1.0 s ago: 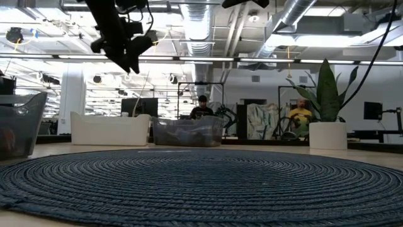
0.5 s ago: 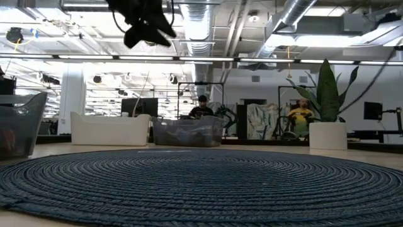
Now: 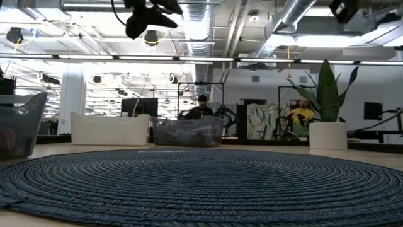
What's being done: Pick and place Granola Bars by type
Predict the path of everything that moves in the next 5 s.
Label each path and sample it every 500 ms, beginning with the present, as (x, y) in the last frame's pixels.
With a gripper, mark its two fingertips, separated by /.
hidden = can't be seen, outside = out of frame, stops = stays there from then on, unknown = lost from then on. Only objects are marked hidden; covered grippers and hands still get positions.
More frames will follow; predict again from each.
robot's left gripper: (177, 26)/(181, 15) outside outside outside outside (113, 26)/(103, 12) (86, 40)/(71, 30) (74, 39)/(56, 28) outside outside (100, 53)/(94, 52)
robot's right gripper: outside outside outside/(354, 3) (354, 43)/(335, 54) (351, 45)/(333, 55) stops

